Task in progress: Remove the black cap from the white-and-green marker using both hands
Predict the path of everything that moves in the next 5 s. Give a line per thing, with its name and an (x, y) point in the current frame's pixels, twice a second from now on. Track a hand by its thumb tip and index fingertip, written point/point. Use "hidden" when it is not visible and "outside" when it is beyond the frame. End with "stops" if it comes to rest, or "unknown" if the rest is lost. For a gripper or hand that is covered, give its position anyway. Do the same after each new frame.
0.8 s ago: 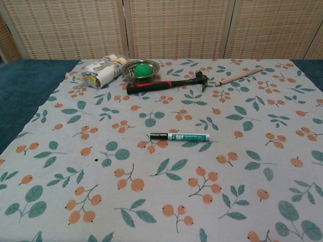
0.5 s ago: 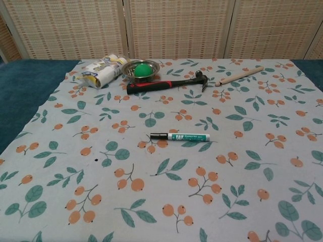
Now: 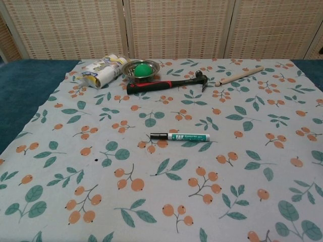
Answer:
white-and-green marker: (188, 137) (188, 137) (188, 137) (188, 137) (188, 139) (188, 142) (188, 143) (187, 136) (181, 116) (170, 114) (164, 120)
black marker cap: (159, 136) (159, 136) (159, 136) (159, 136) (159, 137) (159, 147) (158, 147) (155, 133) (149, 105) (137, 102) (130, 112)
left robot hand: outside outside outside outside outside outside outside outside outside (58, 99)/(76, 82) (87, 119)/(102, 100)
right robot hand: outside outside (205, 131)/(196, 117) (196, 142)/(188, 129) (193, 145)/(187, 134) (192, 146)/(187, 138) (191, 149)/(187, 139) (189, 142)/(187, 132) (182, 123)/(181, 112) (172, 121)/(170, 110) (166, 126)/(165, 115)

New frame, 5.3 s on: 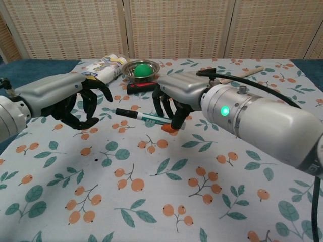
white-and-green marker: (161, 121) (161, 121) (157, 124) (154, 126) (153, 127) (152, 129) (152, 130) (160, 124) (178, 122) (188, 126) (187, 127)
black marker cap: (127, 113) (128, 113) (123, 115) (119, 117) (119, 118) (118, 117) (118, 117) (110, 113) (101, 124) (103, 140) (110, 141)
left robot hand: (97, 119)/(111, 101) (110, 119)/(118, 107) (111, 120)/(117, 110) (113, 120)/(117, 113) (116, 120)/(118, 114) (117, 121)/(119, 115) (116, 120)/(118, 114) (108, 116)/(111, 110) (98, 127)/(101, 121) (97, 144)/(104, 128) (86, 141)/(101, 105)
right robot hand: (163, 128)/(161, 116) (163, 128)/(162, 116) (158, 130)/(157, 119) (155, 132)/(154, 121) (154, 134)/(153, 123) (152, 136)/(151, 125) (155, 137)/(154, 126) (168, 130)/(166, 120) (187, 126)/(184, 117) (199, 133)/(191, 115) (218, 133)/(198, 97)

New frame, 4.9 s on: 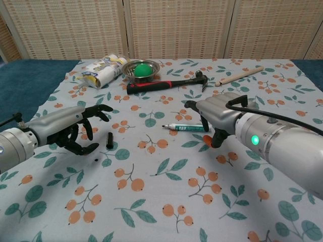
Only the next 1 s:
left robot hand: (97, 145)/(112, 110) (39, 124)/(58, 85) outside
right robot hand: (204, 138)/(185, 105) (277, 114)/(249, 66) outside

